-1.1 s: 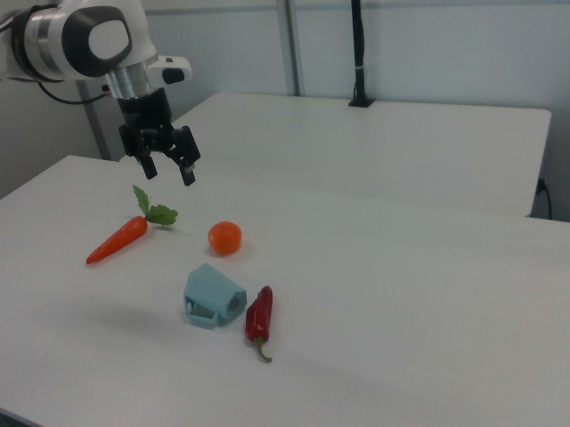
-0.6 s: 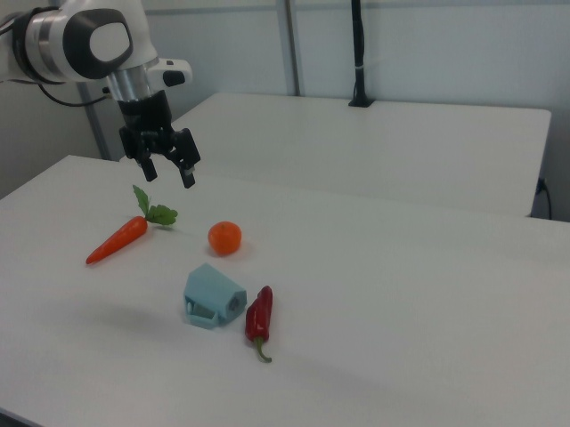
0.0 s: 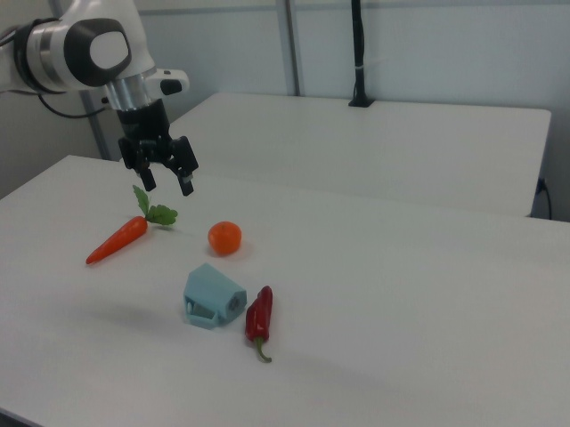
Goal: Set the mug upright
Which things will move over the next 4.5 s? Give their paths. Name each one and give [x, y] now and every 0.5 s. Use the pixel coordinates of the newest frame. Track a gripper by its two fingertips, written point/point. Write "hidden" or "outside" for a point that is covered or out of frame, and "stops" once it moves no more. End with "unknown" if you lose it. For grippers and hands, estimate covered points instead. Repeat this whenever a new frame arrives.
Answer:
light blue mug: [213, 296] [213, 296] [214, 298] [216, 300] [212, 296] [200, 286] [181, 275] [163, 263] [156, 259] [156, 258]
robot gripper: [151, 189]/[188, 194] [165, 236]/[194, 229] [181, 265]/[202, 255] [197, 282]/[213, 277] [204, 288]/[217, 283] [200, 280]/[211, 277] [185, 266]/[195, 264] [170, 251]/[179, 251] [162, 234]/[183, 235] [157, 217]/[195, 220]

